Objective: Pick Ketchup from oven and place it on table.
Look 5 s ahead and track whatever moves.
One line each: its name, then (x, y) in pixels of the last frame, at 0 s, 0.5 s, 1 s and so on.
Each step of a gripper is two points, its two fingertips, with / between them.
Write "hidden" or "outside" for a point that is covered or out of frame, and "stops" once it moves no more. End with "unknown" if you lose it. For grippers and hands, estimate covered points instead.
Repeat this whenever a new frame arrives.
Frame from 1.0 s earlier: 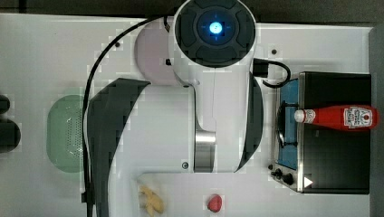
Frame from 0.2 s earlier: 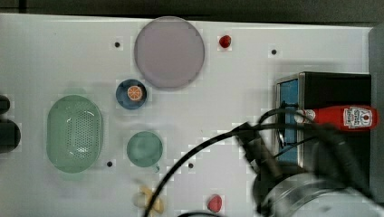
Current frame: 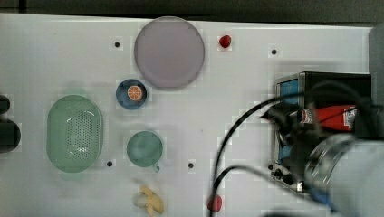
red ketchup bottle: (339, 117) (339, 117) (339, 117) (338, 118) (331, 121) (334, 119) (342, 117) (288, 112) hidden hidden hidden
gripper: (293, 163)/(277, 119) (324, 154)/(320, 119) (369, 148)/(369, 113) (361, 139)/(364, 108) (345, 135)/(348, 108) (345, 130)/(347, 109) (364, 130)/(364, 104) (325, 119)/(317, 88) (214, 101)/(196, 76) (198, 122)/(183, 102) (214, 128)/(204, 111)

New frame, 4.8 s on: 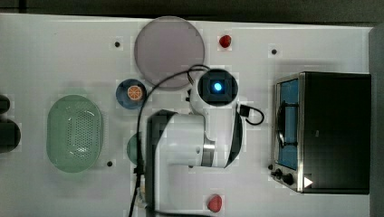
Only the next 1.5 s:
gripper: (210, 125)/(198, 107) (211, 138)/(198, 120) (211, 132)/(196, 110) (212, 90)/(190, 57)

